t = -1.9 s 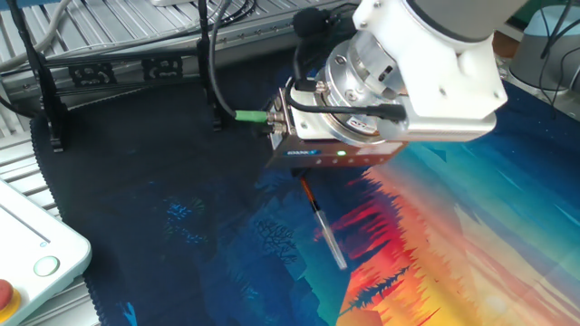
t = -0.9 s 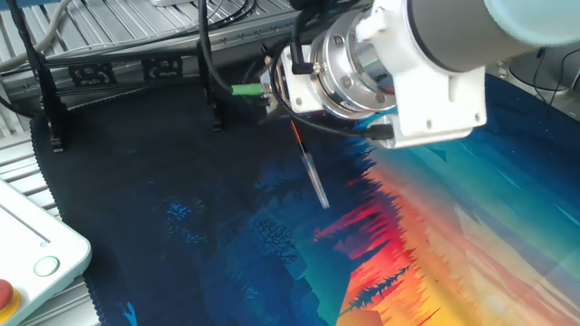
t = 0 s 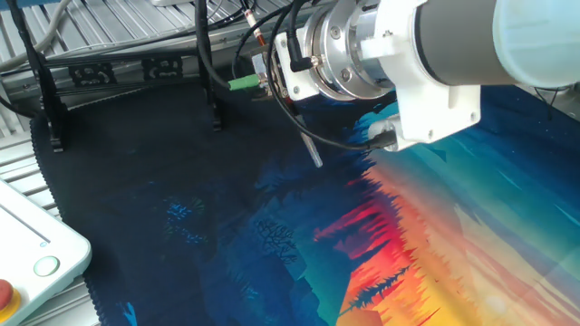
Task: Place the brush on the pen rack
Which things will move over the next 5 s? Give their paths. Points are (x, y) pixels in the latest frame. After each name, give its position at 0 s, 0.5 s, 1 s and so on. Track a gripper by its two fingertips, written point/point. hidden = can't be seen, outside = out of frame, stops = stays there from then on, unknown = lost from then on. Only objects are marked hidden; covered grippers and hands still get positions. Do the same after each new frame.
calligraphy brush with clear cap: (282, 85) (279, 77) (288, 91) (297, 104) (296, 99) (294, 86) (308, 100) (315, 113) (323, 126) (314, 103) (297, 62)
robot gripper: (274, 78)/(283, 74) (271, 70)/(280, 66) (280, 84)/(289, 81) (288, 98)/(298, 94) (288, 94)/(297, 90) (287, 82)/(296, 78) (300, 97)/(310, 93) (308, 110)/(318, 107) (316, 123)/(326, 121) (307, 99)/(317, 97) (290, 55)/(300, 53)

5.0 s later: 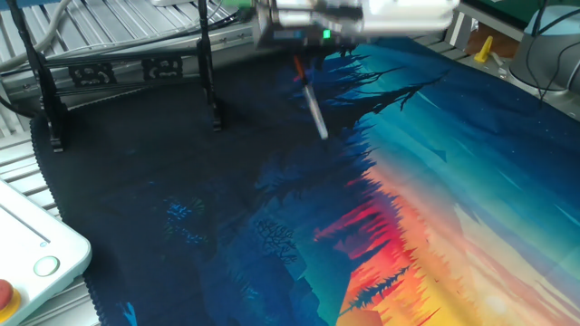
calligraphy brush with clear cap: (297, 62) (293, 37) (281, 32) (255, 26) (241, 32) (233, 26) (226, 17) (221, 13) (224, 34) (227, 49) (225, 27)
robot gripper: (290, 55)/(300, 53) (284, 28)/(294, 25) (272, 23)/(282, 20) (245, 15)/(255, 13) (231, 21)/(241, 19) outside outside outside outside (211, 34)/(221, 30) (207, 9)/(217, 5)

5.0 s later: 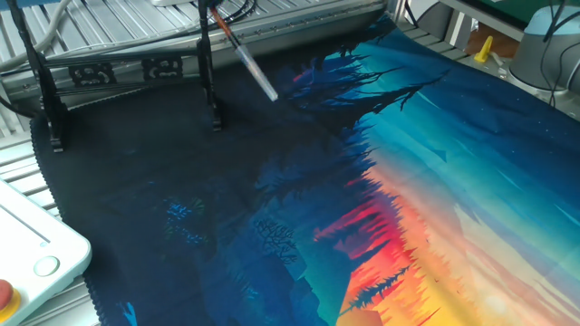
calligraphy brush with clear cap: (225, 27) (227, 14) (222, 3) (217, 4) (211, 5) (206, 6) (203, 6) (199, 4) (184, 6) (150, 11) (135, 14)

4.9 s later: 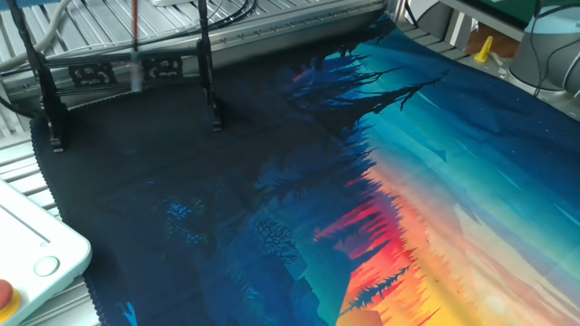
calligraphy brush with clear cap: (135, 14) (137, 14) (143, 14) (155, 12) (167, 11) (151, 12) (149, 13) (157, 12) (148, 13) (154, 14) (159, 13)
robot gripper: outside (250, 34)/(275, 39) (261, 47)/(283, 51) (289, 79)/(304, 83) (316, 110)/(324, 114) (316, 139)/(323, 144) (280, 167)/(286, 172) (262, 176)/(267, 183) (259, 182)/(263, 188) (264, 182)/(268, 189) (279, 182)/(284, 188)

